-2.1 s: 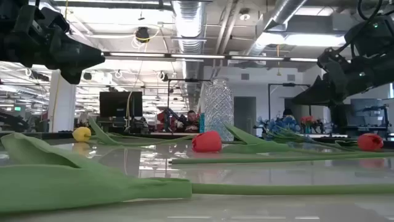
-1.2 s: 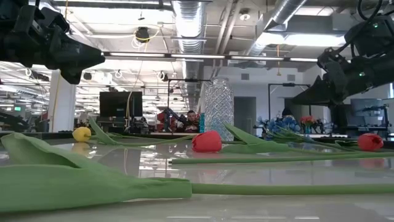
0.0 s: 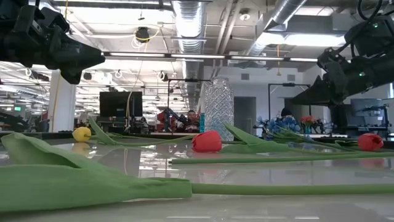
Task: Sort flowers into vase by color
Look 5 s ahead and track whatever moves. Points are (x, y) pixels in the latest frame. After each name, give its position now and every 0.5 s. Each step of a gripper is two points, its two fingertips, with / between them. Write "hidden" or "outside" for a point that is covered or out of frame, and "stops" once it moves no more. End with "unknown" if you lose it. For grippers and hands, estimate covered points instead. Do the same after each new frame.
blue flower bunch: (289, 131) (289, 131) (289, 131) (289, 131) (289, 131) (286, 129) (263, 110) (215, 34) (208, 46) (210, 48) (210, 57)
robot's left gripper: (103, 59)/(100, 54) (104, 53)/(101, 47) (110, 36)/(107, 30) (137, 57)/(136, 53) (143, 81)/(144, 78) (145, 80)/(145, 78) (145, 80)/(145, 78) (145, 81)/(145, 78) (143, 86)/(143, 83) stops
robot's right gripper: (291, 102)/(292, 103) (291, 101)/(291, 101) (289, 91)/(289, 93) (288, 104)/(289, 105) (294, 126)/(301, 128) (303, 148)/(315, 149) (284, 120)/(285, 121) (213, 54)/(214, 55) (206, 71)/(207, 72) (209, 74)/(210, 75) (209, 83)/(211, 85)

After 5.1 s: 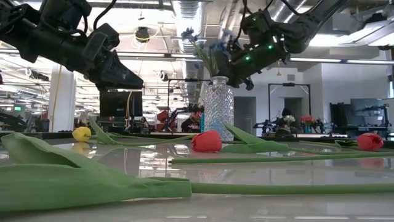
blue flower bunch: (210, 60) (213, 71) stops
blue flower bunch: hidden hidden hidden hidden hidden hidden hidden hidden hidden (49, 76) (104, 39)
robot's left gripper: (143, 86)/(143, 83) (141, 89)/(141, 87) (140, 90)/(140, 87) (126, 71)/(120, 61) (61, 69)/(62, 65) outside outside outside outside (124, 44)/(125, 43) (170, 19)/(170, 18)
robot's right gripper: (209, 85)/(212, 87) (222, 88)/(229, 93) (237, 55)/(239, 65) (235, 21)/(226, 33) (230, 62)/(218, 67) (253, 41)/(230, 49) (344, 50)/(290, 62) (381, 75)/(322, 82) outside/(341, 79) (342, 35)/(292, 34) outside

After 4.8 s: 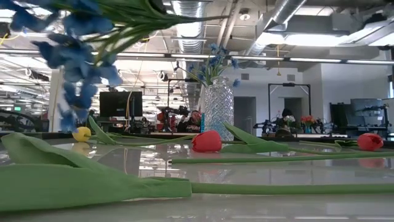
blue flower bunch: (98, 40) (113, 38) (128, 35) (137, 34) hidden hidden hidden hidden hidden hidden hidden
robot's left gripper: (164, 15)/(164, 14) (176, 20)/(177, 19) (181, 19)/(182, 18) (189, 7)/(189, 6) outside outside outside outside outside outside outside
robot's right gripper: outside (227, 17)/outside (219, 30)/(211, 15) (216, 29)/(212, 21) (239, 36)/(237, 35) outside outside outside outside outside outside

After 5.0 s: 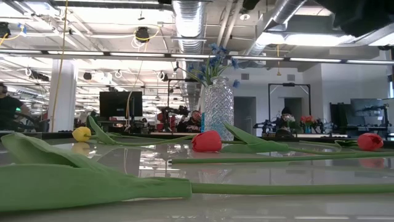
blue flower bunch: hidden hidden hidden (257, 12) (247, 22) (237, 32) (233, 36) (232, 39) (226, 47) (220, 59) (219, 64)
robot's left gripper: outside outside outside (162, 37)/(166, 34) (158, 95)/(161, 99) (153, 56)/(152, 51) (150, 23)/(148, 19) (164, 28)/(163, 25) (165, 32)/(164, 29) (165, 33)/(164, 30) (166, 43)/(164, 41)
robot's right gripper: outside outside outside (247, 20)/(247, 21) (227, 59)/(228, 59) (213, 66)/(213, 67) (213, 73)/(214, 73) (213, 77)/(214, 77) (211, 81)/(211, 81) (209, 89)/(212, 91) (213, 92)/(219, 95)

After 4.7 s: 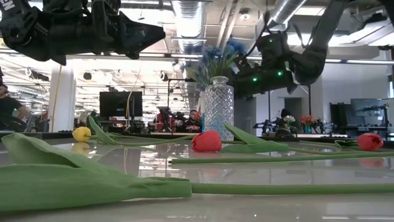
long-stemmed tulip with dark bud: (295, 158) (295, 158) (295, 158) (295, 158) (295, 158) (295, 158) (291, 112) (259, 102) (222, 105) (219, 102) (219, 104)
robot's left gripper: (165, 34)/(164, 30) (166, 55)/(165, 52) (165, 68)/(165, 66) (165, 70)/(164, 68) (171, 55)/(167, 52) (163, 37)/(155, 31) (183, 51)/(178, 41) (240, 76)/(237, 59) (247, 108)/(248, 89) (245, 107)/(244, 90) (244, 101)/(244, 101)
robot's right gripper: (209, 92)/(213, 94) (225, 92)/(230, 94) (274, 106)/(276, 108) (312, 93)/(294, 102) outside/(351, 118) outside (373, 136)/(368, 135) (288, 95)/(286, 94) (282, 92)/(281, 91) (271, 89)/(270, 88) (276, 86)/(270, 82)

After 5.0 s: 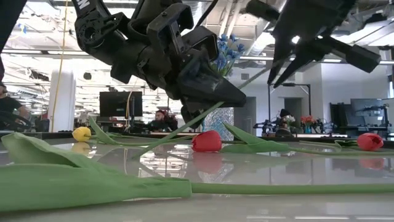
long-stemmed tulip with dark bud: (219, 104) (215, 98) (203, 73) (185, 40) (191, 33) (215, 28) (239, 23) (243, 28) (243, 36) (243, 44) (238, 49)
robot's left gripper: (244, 101)/(244, 101) (245, 104)/(245, 104) (230, 47)/(230, 47) (205, 10)/(205, 10) (205, 9)/(205, 9) (206, 18)/(206, 17) (189, 48)/(188, 41) (186, 52)/(185, 44) stops
robot's right gripper: (276, 86)/(270, 82) (277, 69)/(259, 53) outside outside outside/(192, 5) outside outside (262, 38)/(263, 39) (246, 53)/(246, 53) (233, 56)/(233, 57) (228, 62)/(228, 62)

